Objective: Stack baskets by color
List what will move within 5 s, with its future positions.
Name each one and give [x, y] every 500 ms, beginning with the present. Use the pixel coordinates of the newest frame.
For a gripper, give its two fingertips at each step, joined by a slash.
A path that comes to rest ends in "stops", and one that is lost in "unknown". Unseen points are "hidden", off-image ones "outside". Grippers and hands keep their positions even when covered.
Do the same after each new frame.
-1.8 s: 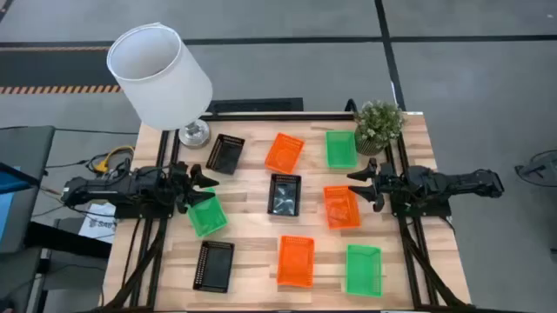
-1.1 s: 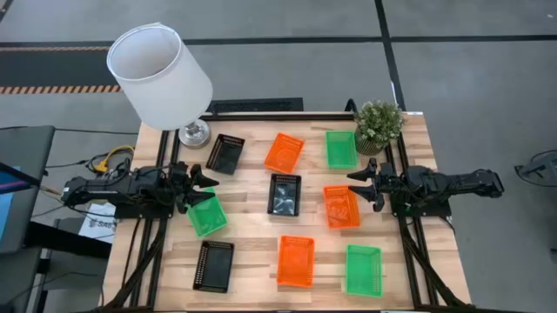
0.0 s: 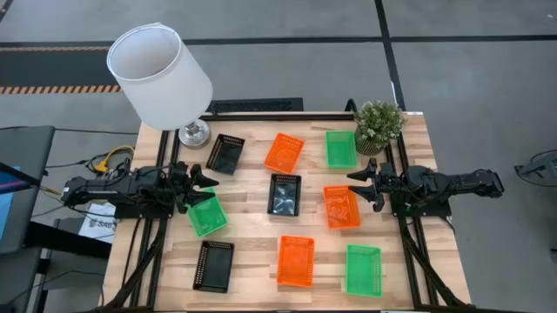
orange plastic basket: [341, 206] [341, 206] [341, 206] [341, 206] [341, 206] [341, 206] [341, 206] [341, 206] [344, 208] [305, 137] [296, 143]
robot's left gripper: [219, 185]/[215, 195] [219, 184]/[215, 192] [215, 166]/[215, 171] [214, 164]/[209, 165] [206, 141]/[202, 145] [213, 160]/[222, 164] [215, 174]/[223, 176] [214, 175]/[222, 177] [214, 174]/[222, 176] [216, 168]/[223, 170] [215, 165]/[223, 167]
robot's right gripper: [348, 188]/[346, 177] [348, 188]/[346, 176] [348, 183]/[346, 176] [352, 170]/[348, 168] [370, 158]/[369, 152] [371, 194]/[382, 190] [358, 207]/[371, 203] [355, 212]/[364, 209] [355, 210]/[355, 210] [308, 148]/[308, 148] [289, 159]/[289, 159]

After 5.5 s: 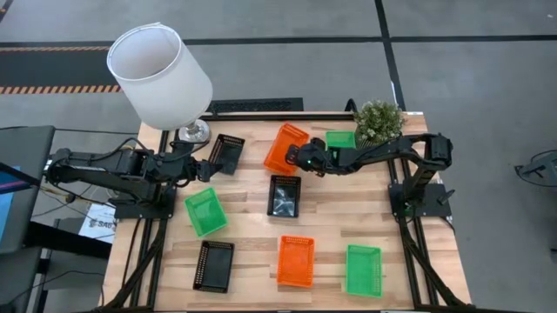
green plastic basket: [341, 150] [341, 150] [341, 150] [341, 150] [341, 150] [342, 150] [339, 151] [335, 153] [329, 155] stops
robot's right gripper: [292, 159]/[292, 160] [291, 161]/[295, 163] [289, 157]/[295, 160] [289, 157]/[298, 159] [302, 164]/[311, 164] [325, 159]/[333, 156] [331, 158]/[341, 154] [327, 171]/[336, 166] [326, 179]/[336, 174] [363, 212]/[376, 208] [373, 252]/[388, 249]

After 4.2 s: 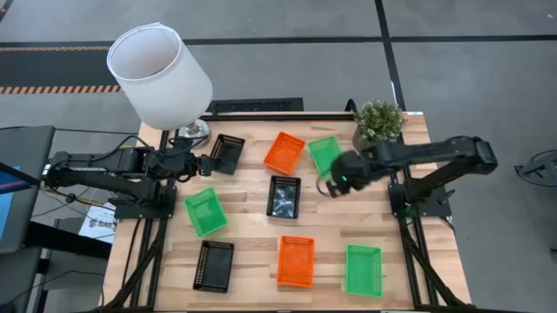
green plastic basket: [364, 270] [364, 270] [364, 270] [363, 266] [357, 243] [352, 220] [333, 170] [327, 143] [328, 147] [329, 150] [329, 152]
robot's right gripper: [342, 192]/[353, 188] [368, 225]/[383, 221] [371, 266]/[387, 262] [373, 276]/[384, 274] [375, 267]/[376, 267] [368, 217]/[368, 217] [348, 167]/[348, 167] [339, 144]/[340, 144] [337, 151]/[338, 150] [343, 153]/[344, 152] [339, 153]/[345, 150]

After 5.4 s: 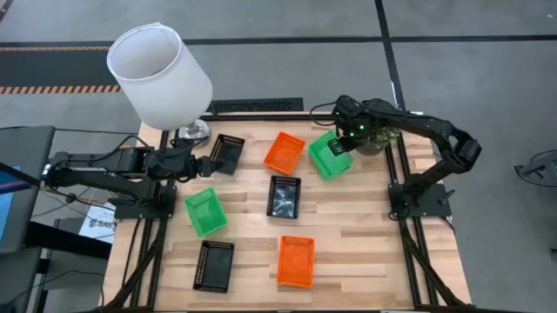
robot's right gripper: [343, 151]/[344, 151] [342, 152]/[342, 152] [335, 151]/[335, 151] [337, 152]/[337, 151] [334, 153]/[337, 152] [335, 143]/[341, 140] [335, 145]/[340, 141] [334, 146]/[340, 142] [336, 154]/[341, 150] [339, 152]/[339, 152] [332, 150]/[332, 150]

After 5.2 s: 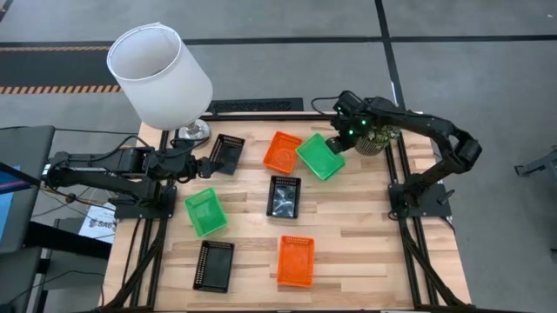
robot's left gripper: [214, 164]/[222, 165] [213, 163]/[221, 163] [213, 163]/[221, 163] [216, 167]/[225, 169] [224, 179]/[235, 183] [228, 178]/[238, 182] [230, 179]/[240, 183] [230, 169]/[241, 172] [246, 168]/[253, 172] [232, 154]/[233, 157] [219, 147]/[219, 150]
robot's right gripper: [333, 153]/[333, 153] [334, 153]/[335, 153] [334, 155]/[338, 153] [325, 148]/[331, 144] [329, 171]/[334, 165] [323, 190]/[327, 183] [324, 181]/[328, 176] [309, 172]/[313, 168] [289, 165]/[293, 161] [266, 168]/[269, 164] [260, 167]/[262, 162]

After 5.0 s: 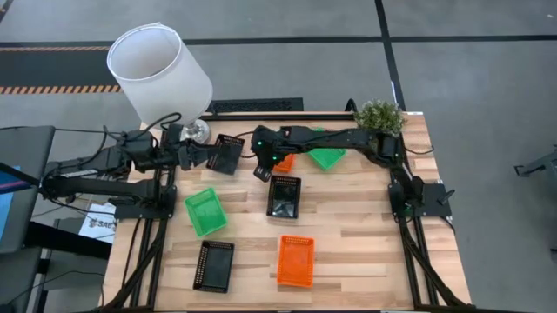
orange plastic basket: [280, 151] [283, 145] [286, 139] stops
orange plastic basket: [280, 152] [283, 146] [286, 140] stops
black plastic basket: [225, 154] [225, 154] [225, 154] [226, 154] [230, 155] [247, 160] [257, 162] stops
robot's left gripper: [219, 147]/[219, 150] [219, 150]/[220, 153] [211, 148]/[211, 151] [208, 149]/[209, 152] [208, 151]/[209, 153] [208, 152]/[210, 156] [206, 157]/[210, 160] stops
robot's right gripper: [260, 167]/[262, 162] [274, 153]/[277, 148] [237, 153]/[240, 147] [227, 159]/[230, 154] [234, 167]/[236, 161] [256, 163]/[259, 158] [272, 152]/[276, 147] [314, 168]/[322, 164] [306, 188]/[320, 184] [291, 199]/[304, 194] [297, 198]/[298, 198]

